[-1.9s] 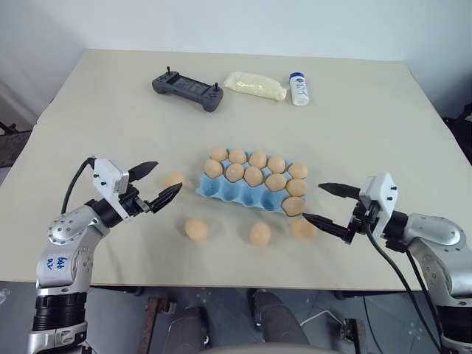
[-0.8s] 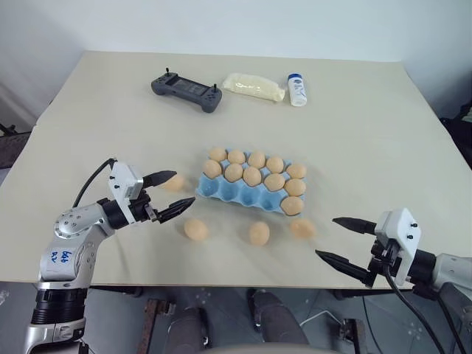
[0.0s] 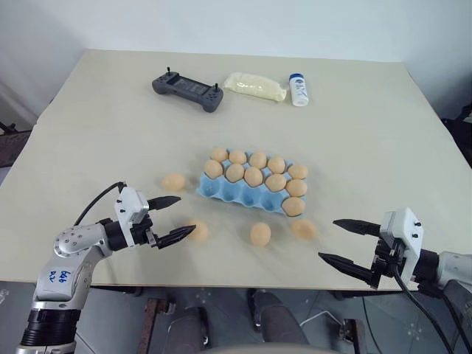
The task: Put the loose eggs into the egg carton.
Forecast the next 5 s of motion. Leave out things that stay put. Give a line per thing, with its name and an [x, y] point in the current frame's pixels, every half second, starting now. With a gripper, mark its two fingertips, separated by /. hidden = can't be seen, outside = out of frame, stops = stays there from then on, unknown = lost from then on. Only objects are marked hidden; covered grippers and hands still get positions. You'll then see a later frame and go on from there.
brown egg: [304, 229] [304, 229] [304, 229] [304, 229] [304, 229] [304, 229] [304, 229] [304, 229] [304, 228] [310, 226] [333, 220]
left gripper: [181, 198]/[196, 226] [180, 196]/[197, 222] [180, 193]/[197, 219] [179, 191]/[198, 216] [181, 185]/[199, 212] [183, 180]/[201, 205] [184, 177]/[203, 203] [183, 181]/[202, 206] [181, 183]/[200, 208] stops
right gripper: [333, 221]/[318, 254] [342, 215]/[325, 246] [351, 209]/[332, 238] [356, 200]/[335, 225] [329, 180]/[306, 197] [331, 178]/[307, 193] [336, 201]/[316, 218] [328, 213]/[312, 236] [309, 210]/[292, 234] [303, 210]/[288, 227] [317, 208]/[308, 221]

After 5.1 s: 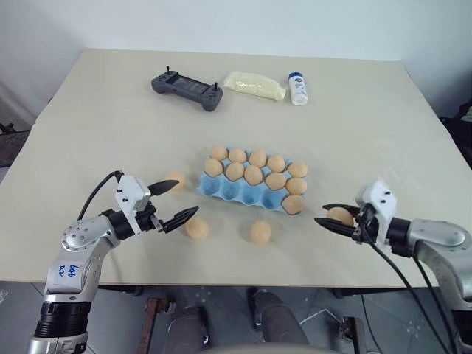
brown egg: [340, 218] [291, 188] [278, 194] [276, 200] [278, 202] stops
brown egg: [260, 234] [260, 234] [260, 234] [263, 234] [267, 235] [267, 235] [267, 235] [267, 228] [265, 212] [264, 196] [259, 193]
left gripper: [179, 181]/[198, 206] [181, 178]/[200, 204] [179, 182]/[198, 208] [180, 181]/[199, 207] [181, 184]/[199, 211] [181, 187]/[197, 215] [180, 192]/[196, 221] [178, 193]/[195, 221] [179, 192]/[196, 220] stops
right gripper: [322, 206]/[314, 219] [274, 178]/[267, 191] [263, 184]/[256, 197] [271, 181]/[258, 209] [293, 196]/[282, 227] [305, 221]/[299, 255] [283, 222]/[279, 254] [265, 212]/[261, 242] [261, 197]/[256, 220] [257, 182]/[251, 199] [254, 173]/[245, 196]

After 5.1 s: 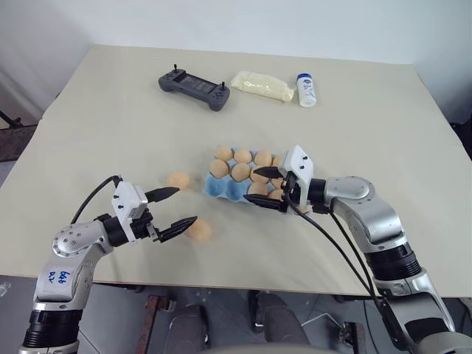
brown egg: [201, 229] [201, 229] [201, 229] [201, 229] [201, 229] [202, 230] [208, 219] [221, 191] [238, 183] [237, 188] [237, 188]
left gripper: [180, 189]/[198, 217] [169, 180]/[192, 204] [162, 187]/[194, 201] [178, 196]/[208, 212] [197, 203]/[223, 222] [207, 211]/[227, 226] [213, 203]/[226, 212] [225, 175]/[238, 184] [241, 163]/[255, 177] [220, 164]/[247, 183] [158, 178]/[186, 191]
right gripper: [253, 171]/[243, 196] [264, 167]/[254, 198] [282, 189]/[285, 224] [285, 193]/[289, 228] [287, 195]/[291, 230] [288, 196]/[291, 231] [289, 195]/[291, 230] [290, 193]/[291, 228] [291, 190]/[292, 225] [292, 191]/[293, 226] [294, 195]/[296, 230]

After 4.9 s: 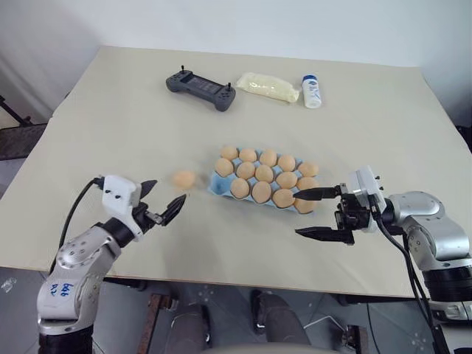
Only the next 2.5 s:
brown egg: [183, 179] [183, 179] [181, 181] [188, 171] [209, 168] [217, 185]
left gripper: [157, 181]/[186, 194] [161, 166]/[188, 178] [176, 173]/[199, 186] [182, 165]/[200, 173] [203, 157]/[222, 171] [212, 158]/[232, 180]

